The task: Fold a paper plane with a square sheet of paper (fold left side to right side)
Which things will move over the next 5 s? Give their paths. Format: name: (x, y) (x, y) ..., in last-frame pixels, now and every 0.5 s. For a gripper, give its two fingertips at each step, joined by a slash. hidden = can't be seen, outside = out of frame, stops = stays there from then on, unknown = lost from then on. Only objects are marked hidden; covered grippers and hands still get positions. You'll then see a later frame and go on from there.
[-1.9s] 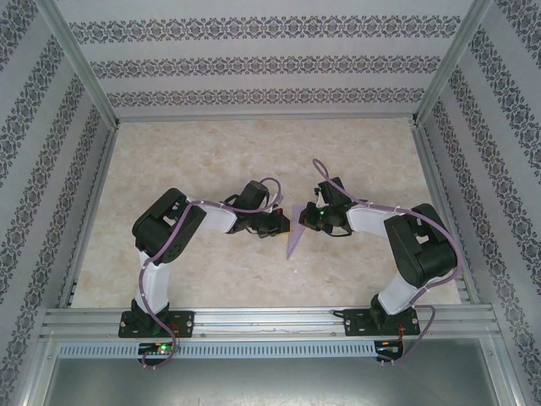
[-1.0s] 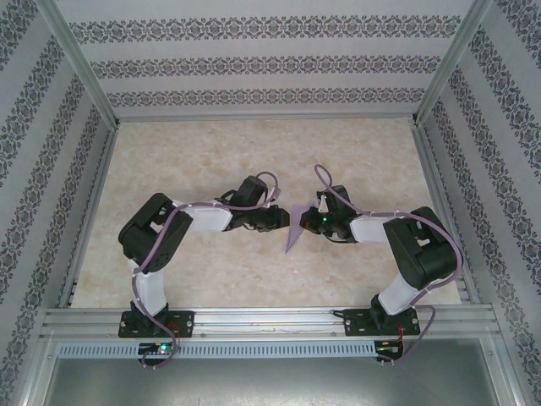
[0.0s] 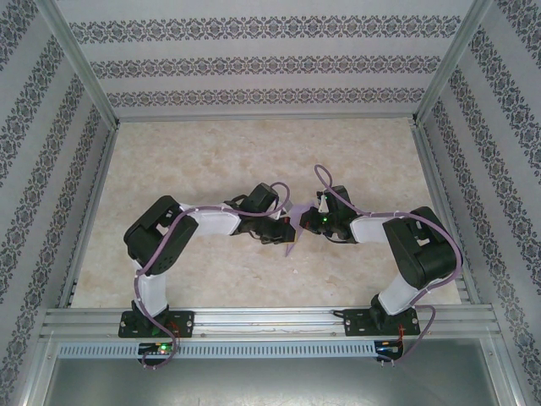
robot's right gripper: (301, 223)/(301, 223) (300, 223)/(300, 223) (300, 222)/(300, 222) (299, 224)/(299, 224) (293, 230)/(293, 230) (295, 229)/(295, 229) (296, 227)/(296, 227) (304, 217)/(304, 217) (307, 213)/(307, 213) (314, 202)/(314, 202) (321, 190)/(321, 190)

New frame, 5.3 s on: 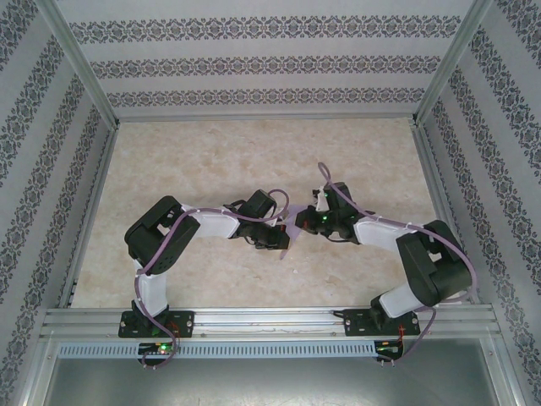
robot's left gripper: (287, 248)/(287, 248) (287, 248)/(287, 248) (288, 245)/(289, 245) (286, 251)/(287, 251) (284, 255)/(285, 255) (283, 256)/(284, 256) (282, 256)/(283, 256) (282, 257)/(283, 257) (280, 261)/(281, 261) (279, 258)/(279, 258) (287, 255)/(287, 255)
robot's right gripper: (296, 222)/(296, 222) (292, 232)/(292, 232) stops

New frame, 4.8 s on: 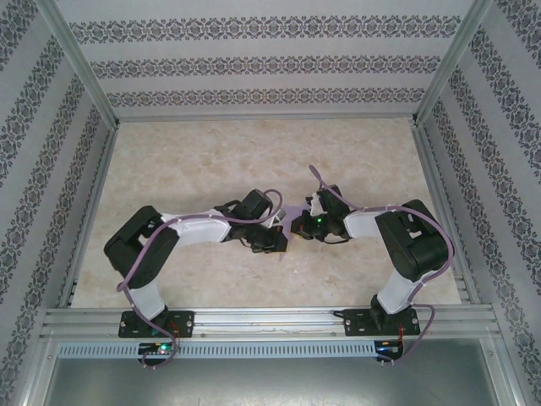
robot's left gripper: (287, 251)/(287, 251) (286, 255)/(286, 255) (286, 255)/(286, 255) (287, 252)/(287, 252) (298, 242)/(298, 242) (295, 245)/(295, 245) (293, 247)/(293, 247) (280, 261)/(280, 261) (269, 244)/(272, 244) (229, 205)/(245, 207) (220, 204)/(236, 206)
robot's right gripper: (289, 233)/(289, 233) (288, 231)/(288, 231) (293, 211)/(293, 211) (294, 219)/(294, 219) (294, 219)/(294, 219) (294, 219)/(294, 219) (294, 218)/(294, 218) (294, 217)/(294, 217) (295, 202)/(303, 204) (286, 216)/(304, 215) (292, 224)/(301, 223)

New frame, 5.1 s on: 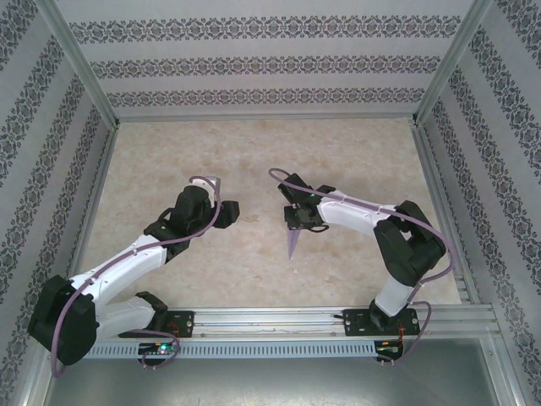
purple paper plane: (293, 225) (282, 216) (270, 207) (267, 217) (265, 221) stops
robot's left gripper: (219, 204)/(235, 205) (204, 194)/(228, 196) (189, 190)/(217, 191) (201, 198)/(224, 195) (203, 201)/(225, 198) (204, 202)/(225, 199) (196, 199)/(219, 195) (192, 198)/(216, 195) stops
robot's right gripper: (294, 222)/(300, 222) (299, 206)/(299, 206) (285, 202)/(285, 202) (271, 219)/(271, 219) (274, 221)/(274, 221) (273, 217)/(277, 220) (276, 211)/(287, 213) (261, 227)/(274, 227) (262, 229)/(271, 228) (267, 229)/(269, 229) (265, 231)/(267, 231)

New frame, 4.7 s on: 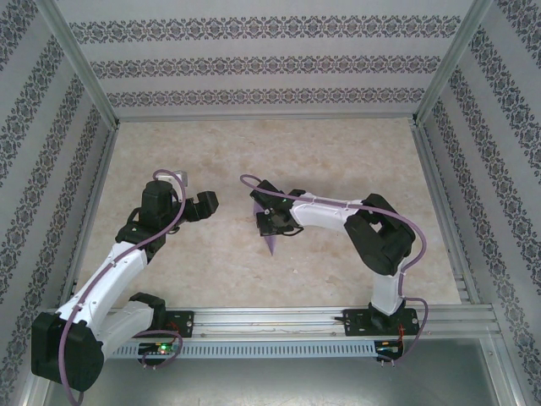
purple paper plane: (265, 222) (265, 222) (283, 178) (287, 173) (288, 174) (286, 176) (288, 177) stops
robot's left gripper: (190, 201)/(214, 197) (188, 201)/(213, 197) (185, 204)/(211, 201) (188, 206)/(213, 204) (190, 208)/(215, 205) (190, 207)/(216, 205) (190, 205)/(215, 203) (184, 202)/(210, 199) (163, 197)/(192, 193) (154, 199)/(185, 195) (153, 201)/(183, 196)
robot's right gripper: (266, 230)/(269, 229) (266, 230)/(266, 230) (285, 182)/(285, 182) (292, 180)/(292, 180) (290, 184)/(291, 184) (286, 186)/(293, 185) (286, 187)/(296, 187) (284, 187)/(299, 186) (318, 196)/(349, 197) (362, 210)/(393, 215) (356, 199)/(385, 201)

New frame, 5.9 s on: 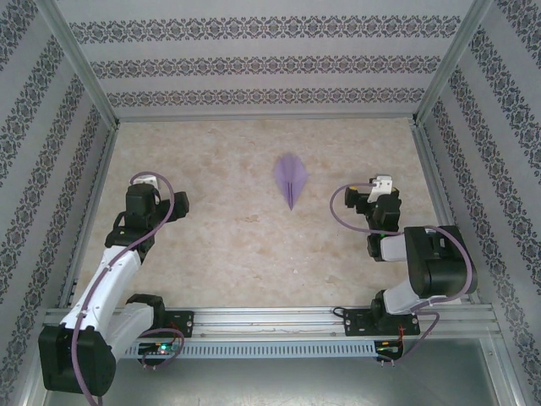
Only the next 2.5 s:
robot's left gripper: (149, 203)/(180, 197) (142, 208)/(173, 202) (146, 206)/(177, 204) (160, 191)/(189, 194) (167, 196)/(195, 200) (164, 183)/(192, 185)

